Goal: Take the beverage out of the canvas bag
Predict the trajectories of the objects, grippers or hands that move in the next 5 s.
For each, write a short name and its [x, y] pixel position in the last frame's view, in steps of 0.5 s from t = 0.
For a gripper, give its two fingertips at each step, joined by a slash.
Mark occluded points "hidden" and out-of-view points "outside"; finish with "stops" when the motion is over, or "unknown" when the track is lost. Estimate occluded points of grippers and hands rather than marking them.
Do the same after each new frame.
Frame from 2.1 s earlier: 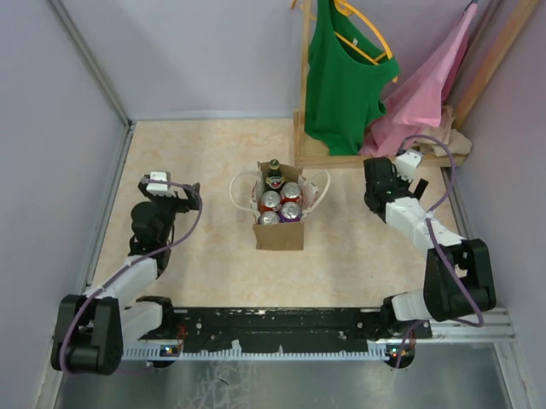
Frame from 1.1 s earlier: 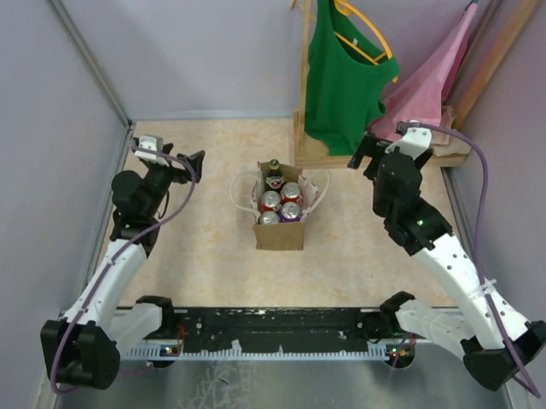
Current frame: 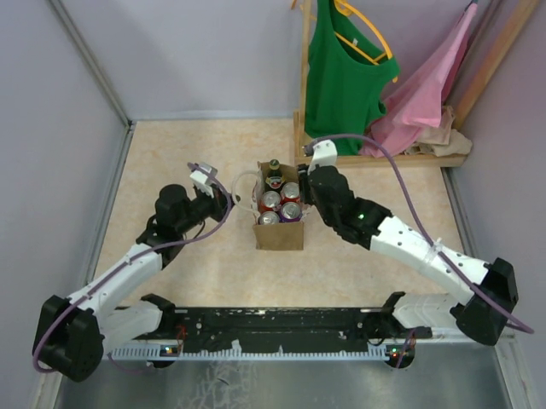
robot's left gripper: [239, 197]/[239, 197] [227, 205]/[243, 213] [231, 211]/[250, 220] [244, 204]/[262, 212] [252, 203]/[267, 208] [261, 209]/[262, 210] [263, 212]/[268, 214] [268, 218]/[272, 219] stops
robot's right gripper: [301, 179]/[313, 176] [279, 200]/[307, 191] [278, 208]/[306, 199] [275, 219]/[300, 208] [273, 223]/[298, 208] [268, 222]/[294, 208] [270, 224]/[296, 211] [273, 228]/[298, 215] [282, 226]/[296, 219] [274, 238]/[289, 227] [270, 242]/[285, 228]

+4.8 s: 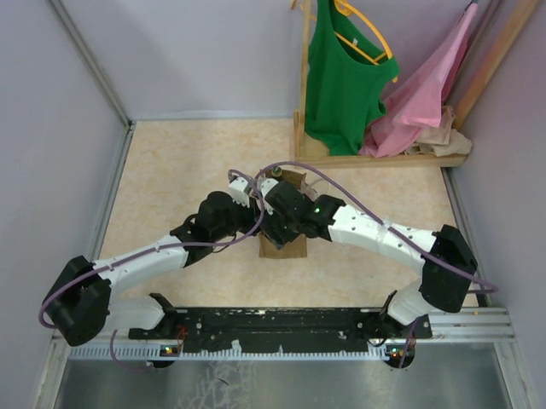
robot's left gripper: [268, 217]/[270, 218] [266, 216]/[269, 217] [261, 215]/[264, 216] [257, 216]/[263, 217] [254, 215]/[260, 217] [252, 215]/[258, 216] [252, 214]/[257, 216] [261, 213]/[266, 215] [264, 213]/[269, 216] stops
robot's right gripper: [272, 241]/[287, 228] [267, 243]/[283, 227] [263, 240]/[279, 224] [259, 243]/[278, 223] [257, 243]/[274, 225] [261, 239]/[273, 227] [260, 237]/[274, 225] [267, 232]/[281, 219] [270, 192]/[288, 180] [308, 152]/[331, 146] [362, 165]/[385, 167]

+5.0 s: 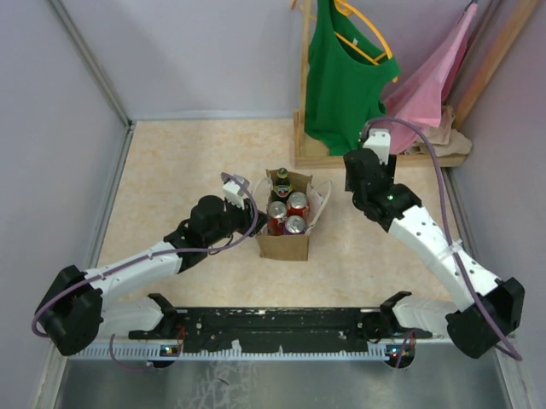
robot's right gripper: [360, 175]/[382, 177] [352, 190]/[371, 193] [348, 192]/[367, 195] [351, 175]/[383, 181] [308, 150]/[335, 145] [289, 215]/[311, 204] [283, 233]/[307, 220] [279, 236]/[303, 224] [287, 233]/[300, 226] [288, 228]/[305, 219] [305, 175]/[327, 168]

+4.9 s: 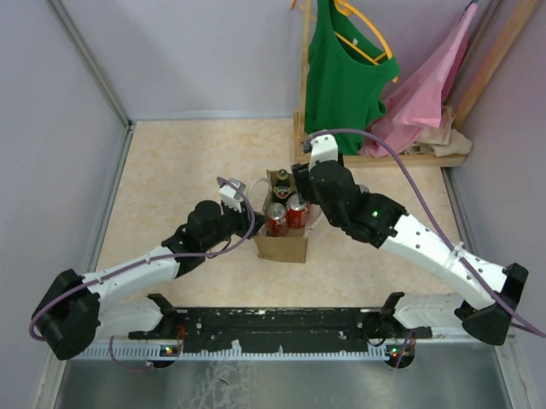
brown canvas bag: [285, 217] [285, 217] [285, 217] [279, 219] [269, 223] [275, 221] stops
red cola can: [297, 211] [297, 211] [296, 211] [291, 214] [283, 219] [287, 216] stops
red cola can: [276, 220] [276, 220] [276, 220] [270, 220] [261, 224] [265, 223] stops
green glass bottle: [282, 189] [282, 189] [282, 189] [279, 191] [271, 195] [274, 193] [275, 193] [275, 193] hidden hidden hidden
robot's left gripper: [262, 215]/[267, 217] [262, 215]/[267, 217] [263, 214]/[263, 214] [253, 208]/[253, 208] [235, 214]/[235, 214] [251, 214]/[251, 214] [251, 214]/[254, 214] [254, 214]/[258, 214] [257, 213]/[261, 214] [254, 213]/[259, 214] [252, 213]/[257, 214]
robot's right gripper: [302, 179]/[323, 172] [359, 146]/[384, 147] [348, 165]/[370, 165] [327, 174]/[347, 172] [316, 181]/[336, 178] [314, 188]/[332, 185] [312, 188]/[336, 184] [321, 157]/[352, 154] [263, 180]/[286, 166] [273, 201]/[292, 189] [276, 211]/[293, 200]

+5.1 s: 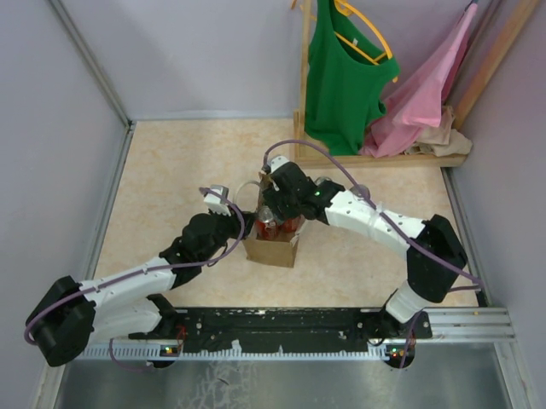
red cola can: [290, 216] [291, 216] [291, 216] [291, 216] [291, 216] [291, 216] [291, 216] [292, 204] hidden hidden hidden
robot's right gripper: [277, 214]/[294, 203] [279, 211]/[296, 201] [281, 209]/[299, 199] [281, 210]/[302, 198] [280, 211]/[301, 198] [279, 212]/[300, 200] [281, 215]/[298, 205] [283, 208]/[301, 198] [320, 155]/[346, 150] [346, 197]/[370, 195] [343, 218]/[364, 219]

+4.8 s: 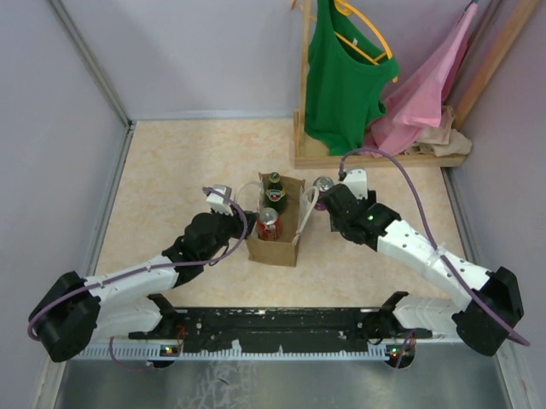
robot's right gripper: [343, 218]/[365, 217] [336, 220]/[356, 220] [332, 218]/[361, 218] [341, 170]/[374, 174] [282, 182]/[310, 172] [264, 206]/[290, 191] [262, 228]/[287, 210] [259, 229]/[284, 211] [260, 227]/[279, 213] [261, 225]/[277, 214] [269, 214]/[286, 202]

